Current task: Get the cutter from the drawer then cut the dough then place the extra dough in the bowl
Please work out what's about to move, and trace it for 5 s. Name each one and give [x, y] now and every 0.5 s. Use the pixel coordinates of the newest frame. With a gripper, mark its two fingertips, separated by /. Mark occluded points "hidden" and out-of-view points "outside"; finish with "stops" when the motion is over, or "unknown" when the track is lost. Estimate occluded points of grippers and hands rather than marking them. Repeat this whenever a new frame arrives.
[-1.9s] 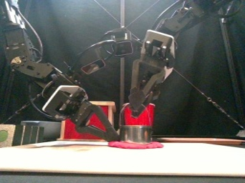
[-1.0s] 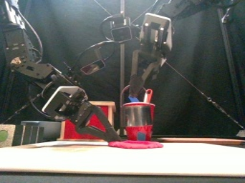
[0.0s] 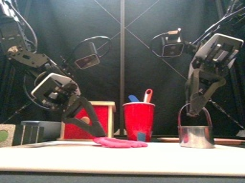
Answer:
pink dough: [120, 143] [122, 139] [119, 141] [116, 143] [115, 144] [115, 144] [115, 144] [115, 144] [116, 144] [117, 132] [106, 96]
robot's left gripper: [98, 130]/[95, 130] [102, 121]/[99, 121] [106, 111]/[104, 110] [108, 106]/[105, 102] [104, 116]/[104, 112] [110, 122]/[104, 121] [109, 132]/[102, 133] [110, 135]/[102, 136] [108, 138]/[102, 139] [108, 135]/[103, 136] [108, 74]/[104, 70]
robot's right gripper: [193, 104]/[191, 106] [196, 96]/[185, 108] [186, 89]/[177, 103] [184, 92]/[175, 105] [184, 94]/[175, 108] [183, 97]/[174, 110] [182, 100]/[174, 112] [183, 101]/[174, 113] [184, 104]/[175, 116] stops

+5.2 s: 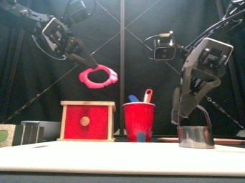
pink dough: [98, 76] [66, 69] [49, 91] [40, 106] [42, 111] [45, 111] [47, 109] [46, 110] [45, 111] [46, 112] hidden
robot's left gripper: [96, 67]/[93, 63] [64, 62]/[63, 60] [48, 83]/[47, 81] [40, 95]/[39, 94] [43, 101]/[43, 100] [43, 102]/[46, 99] [43, 102]/[49, 97] [42, 103]/[49, 97] [41, 104]/[48, 97] [39, 106]/[49, 96] [47, 99]/[53, 91]
robot's right gripper: [183, 104]/[175, 116] [185, 110]/[176, 120] [182, 108]/[173, 119] [167, 73]/[159, 93] [163, 58]/[155, 80] [163, 57]/[154, 80] [164, 59]/[156, 81] [164, 61]/[156, 82] [164, 61]/[156, 83] [164, 63]/[156, 84] [160, 60]/[152, 81]

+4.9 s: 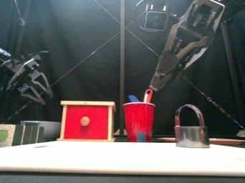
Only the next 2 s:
robot's left gripper: [42, 104]/[50, 95] [64, 68]/[63, 61] [69, 61]/[62, 50] [77, 59]/[70, 48] [77, 64]/[70, 54]
robot's right gripper: [163, 62]/[155, 84] [150, 45]/[143, 66] [152, 44]/[145, 63] [156, 47]/[146, 65] [156, 53]/[147, 70]

